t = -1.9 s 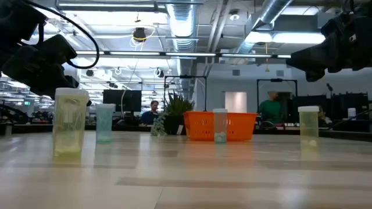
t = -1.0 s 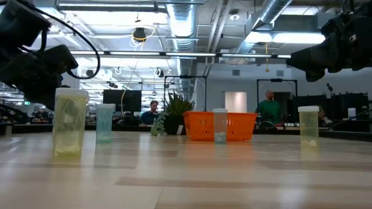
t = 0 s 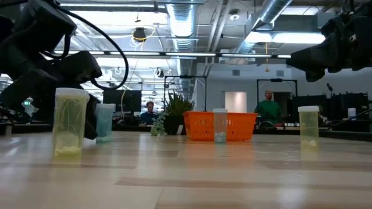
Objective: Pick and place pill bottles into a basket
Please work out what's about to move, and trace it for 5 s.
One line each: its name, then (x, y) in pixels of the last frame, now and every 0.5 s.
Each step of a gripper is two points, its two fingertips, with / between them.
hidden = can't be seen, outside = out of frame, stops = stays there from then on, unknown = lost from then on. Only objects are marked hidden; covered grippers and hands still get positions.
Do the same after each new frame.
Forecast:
teal pill bottle: (105, 123) (105, 123) (105, 123) (105, 122) (116, 113) (168, 85) (205, 107) (201, 122) stops
robot's left gripper: (106, 137)/(96, 136) (113, 127)/(106, 127) (117, 121)/(111, 120) (117, 111)/(113, 109) (127, 100)/(125, 99) (175, 74)/(176, 73) (211, 97)/(213, 97) (207, 111)/(209, 110) (206, 111)/(209, 110) (209, 72)/(211, 69) (209, 89)/(208, 89)

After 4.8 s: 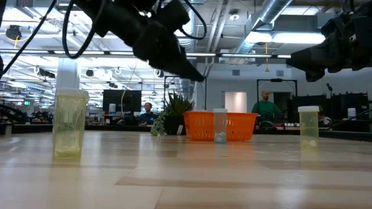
clear pill bottle with blue pills: (220, 126) (220, 126) (220, 126) (221, 126) (223, 126) (226, 126) (227, 125) (226, 116) (218, 103) (218, 121) (217, 124)
robot's left gripper: (204, 79)/(202, 78) (219, 97)/(220, 98) (218, 108)/(220, 111) (219, 109)/(220, 111) (220, 109)/(220, 110) (225, 123)/(226, 125) (232, 113)/(234, 115) (230, 93)/(233, 94) (221, 95)/(225, 94) (221, 114)/(225, 115) (216, 107)/(220, 106)

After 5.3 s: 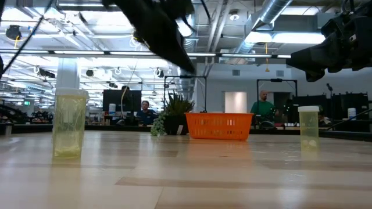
yellow pill bottle with small pills: (70, 124) (70, 124) (70, 124) (72, 123) (85, 120) (110, 112) (212, 74) (226, 85) (234, 100) (235, 118) (234, 126)
robot's left gripper: (196, 72)/(194, 71) (96, 28)/(80, 5) (68, 92)/(42, 91) (87, 98)/(62, 99) (86, 97)/(66, 97) (121, 88)/(114, 89) (216, 59)/(219, 59) (219, 68)/(221, 67) (235, 88)/(238, 88) (232, 113)/(235, 113) (235, 112)/(239, 112)

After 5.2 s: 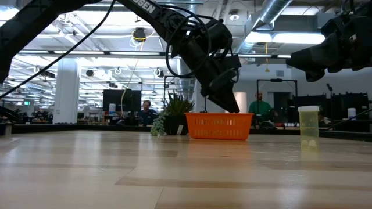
pink pill bottle: hidden hidden hidden hidden hidden hidden hidden hidden hidden (209, 89) (211, 100)
robot's left gripper: (235, 112)/(239, 112) (225, 34)/(226, 29) (105, 14)/outside outside outside outside outside (91, 68)/(88, 65) (198, 47)/(200, 45) (212, 90)/(214, 89) (215, 97)/(217, 96)

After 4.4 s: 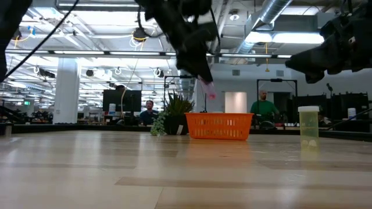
pink pill bottle: (208, 87) (211, 97) (213, 108) (211, 119) (210, 123) stops
robot's left gripper: (210, 82)/(212, 81) (215, 97)/(217, 96) (216, 108)/(218, 107) (210, 113)/(212, 114) (212, 113)/(214, 113) outside outside outside outside (68, 3)/outside (83, 33)/(67, 26)

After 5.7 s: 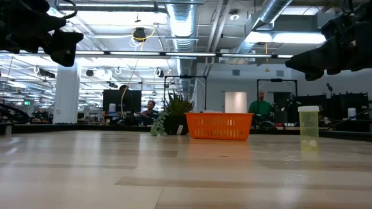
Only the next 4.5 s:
yellow pill bottle with round tablets: (309, 128) (309, 128) (309, 128) (309, 128) (309, 128) (309, 128) (305, 124) (287, 124) (267, 124) (247, 124)
robot's right gripper: (291, 61)/(286, 64) (294, 22)/(288, 30) (288, 10)/(284, 18) (297, 23)/(289, 32) (313, 56)/(305, 62) (313, 109)/(303, 107) (304, 118)/(298, 116) (259, 68)/(257, 70) (240, 92)/(240, 92) (243, 115)/(242, 114)

